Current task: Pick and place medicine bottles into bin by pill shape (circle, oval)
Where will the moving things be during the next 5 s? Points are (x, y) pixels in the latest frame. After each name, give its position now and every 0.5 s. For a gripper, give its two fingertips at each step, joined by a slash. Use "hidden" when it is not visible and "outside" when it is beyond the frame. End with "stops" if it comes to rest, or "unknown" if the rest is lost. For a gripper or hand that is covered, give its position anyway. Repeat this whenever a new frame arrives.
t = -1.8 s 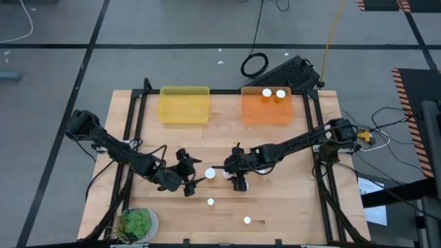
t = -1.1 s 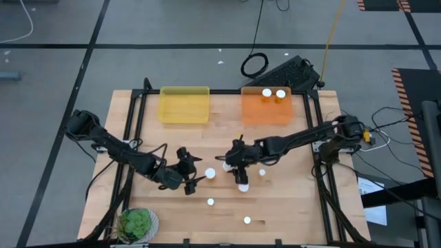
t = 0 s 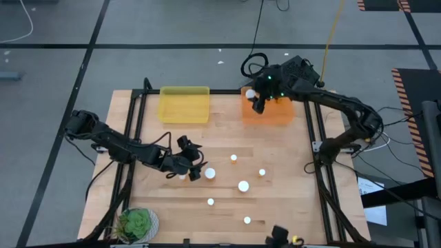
robot's left gripper: (203, 146)/(208, 161) (202, 146)/(208, 161) (202, 146)/(208, 161) (203, 147)/(208, 162) (203, 149)/(208, 164) (195, 155)/(197, 172) (186, 162)/(188, 178) (188, 162)/(189, 179) (202, 161)/(202, 178) (204, 163)/(204, 179) (205, 164)/(205, 179)
robot's right gripper: (248, 99)/(251, 91) (247, 99)/(251, 93) (248, 98)/(252, 92) (248, 96)/(253, 89) (248, 92)/(254, 84) (251, 117)/(255, 107) (255, 135)/(256, 123) stops

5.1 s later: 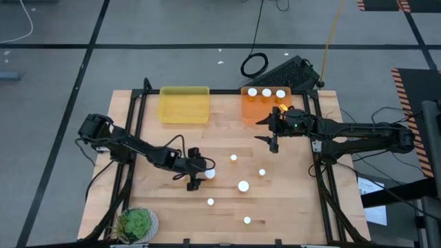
large amber pill bottle with white cap: (210, 174) (210, 174) (210, 174) (210, 173) (209, 164) (209, 158) (209, 157) (209, 157) (210, 156) (215, 150) (227, 134)
robot's left gripper: (206, 165)/(206, 180) (207, 164)/(206, 180) (210, 168)/(209, 181) (211, 171)/(210, 178) (210, 160)/(209, 168) (209, 154)/(209, 162) (209, 154)/(210, 162) (210, 154)/(210, 161) (210, 153)/(210, 161) (209, 147)/(211, 160) (206, 146)/(208, 159)
robot's right gripper: (254, 136)/(256, 124) (254, 136)/(256, 124) (254, 136)/(256, 124) (254, 134)/(255, 122) (231, 148)/(232, 136) (210, 159)/(212, 145) (208, 160)/(209, 145) (206, 162)/(206, 149) (206, 160)/(206, 150) (209, 156)/(209, 147) (224, 135)/(225, 126)

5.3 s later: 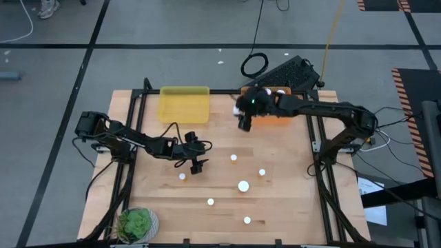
large amber pill bottle with white cap: (238, 113) (252, 101) (255, 104) (257, 106) stops
robot's right gripper: (234, 114)/(237, 106) (248, 101)/(253, 94) (250, 104)/(255, 98) (252, 106)/(257, 101) (252, 106)/(258, 100) (256, 108)/(263, 100) (254, 137)/(257, 125) (253, 166)/(253, 152) (246, 181)/(246, 167) (242, 190)/(241, 174) (242, 190)/(241, 175)

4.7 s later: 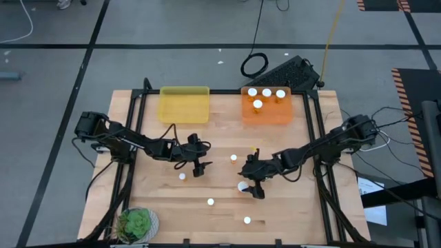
large amber pill bottle with white cap: (243, 187) (243, 181) (242, 181) (244, 182) (246, 184) (243, 180) (234, 165) (224, 140) (230, 130) stops
robot's left gripper: (210, 148)/(212, 162) (211, 148)/(213, 162) (211, 148)/(213, 162) (211, 148)/(213, 162) (212, 147)/(215, 162) (213, 147)/(215, 162) (217, 147)/(218, 162) (220, 132)/(222, 149) (227, 129)/(229, 145) (232, 126)/(235, 141) (233, 128)/(235, 139)
robot's right gripper: (241, 190)/(240, 175) (241, 189)/(240, 174) (240, 187)/(237, 173) (247, 187)/(242, 176) (247, 189)/(242, 180) (242, 186)/(238, 177) (231, 171)/(229, 161) (223, 144)/(223, 134) (228, 134)/(229, 125) stops

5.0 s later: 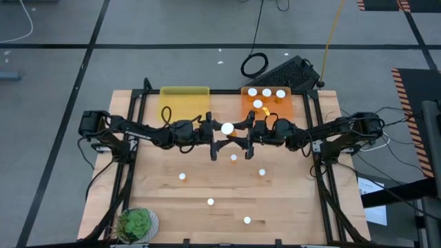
large amber pill bottle with white cap: (229, 131) (228, 132) (228, 133) (227, 134) (226, 135) (225, 136) (225, 136) (228, 134) (239, 123) (251, 112) (260, 106)
robot's left gripper: (233, 128)/(235, 139) (233, 129)/(235, 139) (232, 130)/(233, 139) (226, 134)/(227, 142) (225, 135)/(226, 143) (225, 134)/(226, 143) (225, 135)/(226, 143) (223, 132)/(226, 142) (218, 128)/(222, 142) stops
robot's right gripper: (227, 135)/(228, 126) (227, 135)/(228, 126) (232, 140)/(233, 124) (235, 139)/(238, 124) (221, 142)/(223, 125) (224, 141)/(226, 126) (224, 139)/(225, 130) (225, 138)/(225, 128) (230, 132)/(231, 123) (244, 118)/(247, 110) (262, 105)/(268, 98)

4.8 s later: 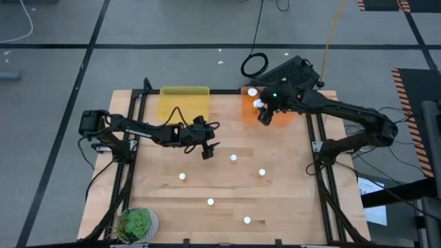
large amber pill bottle with white cap: (258, 106) (263, 107) (268, 107) (272, 108) stops
robot's left gripper: (216, 129)/(220, 143) (218, 129)/(221, 142) (218, 130)/(222, 143) (219, 131)/(222, 144) (221, 139)/(222, 153) (225, 144)/(225, 159) (237, 153)/(236, 168) (234, 148)/(234, 162) (234, 149)/(234, 159) (234, 152)/(234, 162) (235, 153)/(235, 163)
robot's right gripper: (258, 108)/(262, 100) (266, 103)/(272, 98) (268, 106)/(275, 102) (267, 107)/(275, 101) (266, 111)/(274, 103) (264, 121)/(270, 111) (267, 123)/(273, 111) stops

